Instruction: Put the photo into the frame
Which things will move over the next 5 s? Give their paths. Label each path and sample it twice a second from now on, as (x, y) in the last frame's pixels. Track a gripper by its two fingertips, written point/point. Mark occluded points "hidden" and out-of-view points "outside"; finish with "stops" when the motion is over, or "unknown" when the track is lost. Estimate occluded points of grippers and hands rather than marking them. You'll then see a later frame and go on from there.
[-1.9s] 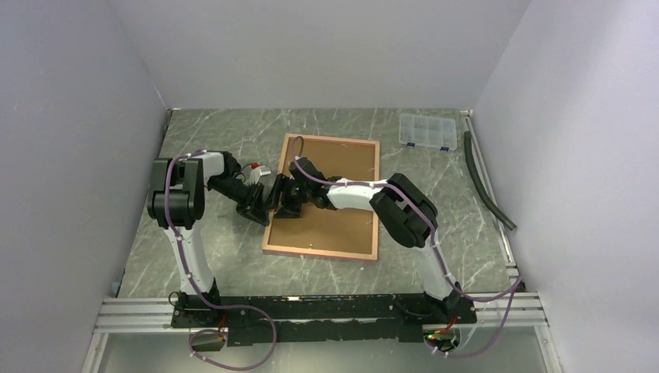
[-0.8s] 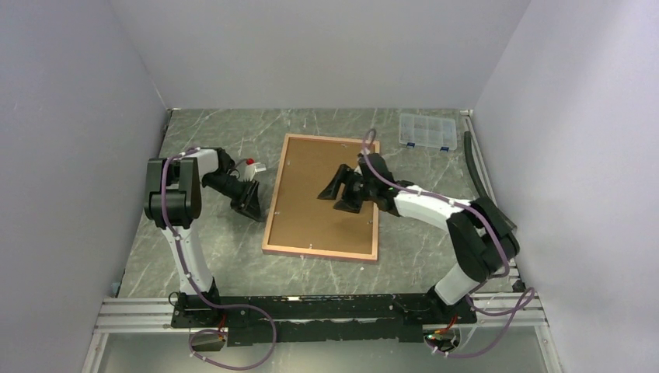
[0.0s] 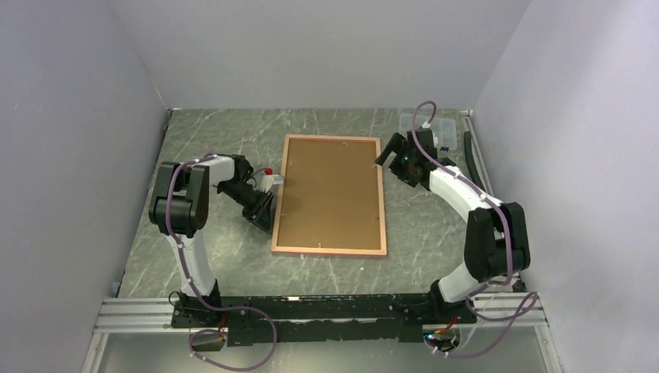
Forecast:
robot's left gripper: (270, 231)/(273, 232) (279, 240)/(281, 241) (262, 181)/(268, 183) (276, 171)/(284, 169) (289, 178)/(291, 177) (291, 181)/(292, 181) (291, 182)/(292, 182) (291, 182)/(291, 182) (283, 190)/(288, 189) (279, 211)/(284, 213) (282, 214)/(287, 218)
robot's right gripper: (376, 161)/(398, 176) (366, 166)/(387, 180) (370, 180)/(389, 195) (353, 161)/(373, 174) (319, 156)/(333, 165) (294, 159)/(306, 167) (288, 163)/(299, 171) (286, 162)/(296, 170) (317, 153)/(333, 166) (374, 151)/(394, 165) (368, 157)/(389, 170)

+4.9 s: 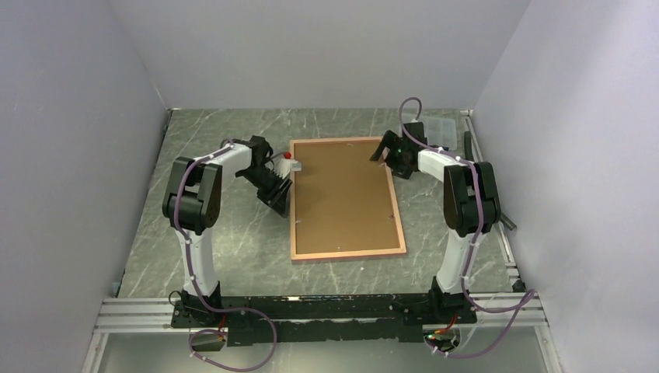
pink picture frame with photo: (343, 196) (322, 195) (314, 197) (314, 197) (325, 204) (334, 207) stops
robot's left gripper: (281, 213)/(286, 216) (283, 238)/(287, 241) (258, 188)/(263, 191) (233, 165)/(240, 164) (248, 196)/(251, 197) (253, 209)/(257, 209) (264, 208)/(267, 207) (265, 207)/(267, 207) (265, 207)/(266, 207) (265, 207)/(266, 207) (254, 197)/(258, 195)
robot's right gripper: (371, 160)/(391, 173) (319, 139)/(340, 147) (341, 148)/(364, 159) (360, 229)/(383, 244) (366, 213)/(389, 229) (361, 181)/(385, 195) (278, 178)/(297, 186) (270, 177)/(285, 186) (265, 176)/(279, 185) (263, 176)/(276, 185) (285, 203)/(302, 203)

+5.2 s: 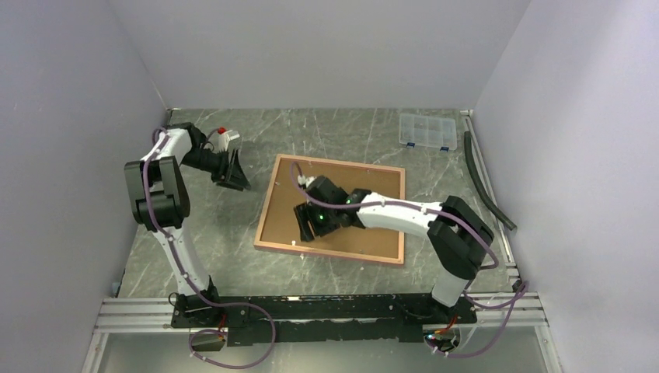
pink picture frame with photo: (335, 207) (336, 209) (346, 217) (345, 225) (336, 226) (332, 225) (327, 221) (322, 216) (317, 193) (332, 168) (334, 171)
robot's left gripper: (244, 189)/(251, 187) (232, 185)/(245, 187) (227, 189)/(241, 202) (242, 214)/(246, 245) (257, 203)/(254, 230) (266, 216)/(264, 220) (261, 212)/(259, 217) (259, 208)/(258, 214) (253, 166)/(257, 200) (214, 117)/(235, 142) (214, 135)/(235, 150)
robot's right gripper: (303, 238)/(318, 231) (315, 255)/(326, 245) (316, 253)/(316, 252) (302, 246)/(303, 245) (289, 243)/(290, 242) (289, 241)/(290, 240) (288, 253)/(307, 223) (308, 247)/(318, 231) (306, 214)/(312, 206) (339, 135)/(346, 135) (359, 161)/(364, 164)

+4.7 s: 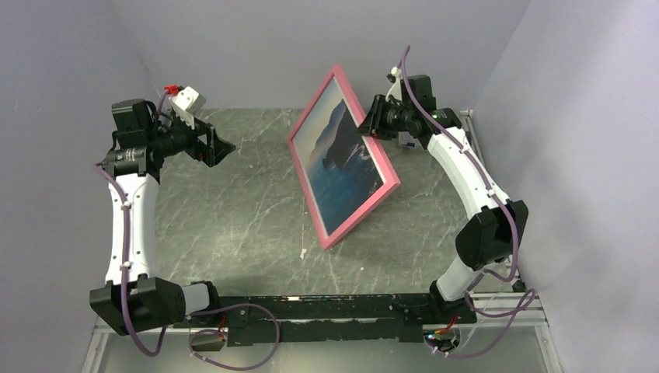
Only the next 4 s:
pink picture frame with photo: (342, 157) (327, 184) (319, 201) stops
robot's left gripper: (214, 129)/(235, 145) (216, 142)/(235, 156) (221, 171)/(240, 180) (222, 177)/(240, 185) (219, 177)/(239, 185) (220, 184)/(241, 186) (215, 188)/(238, 190) (211, 184)/(236, 184) (210, 184)/(235, 184)
robot's right gripper: (356, 133)/(361, 134) (359, 174)/(363, 177) (356, 198)/(361, 202) (351, 200)/(366, 210) (384, 180)/(410, 188) (424, 185)/(451, 196) (432, 183)/(459, 194) (428, 180)/(456, 189) (427, 179)/(455, 188)

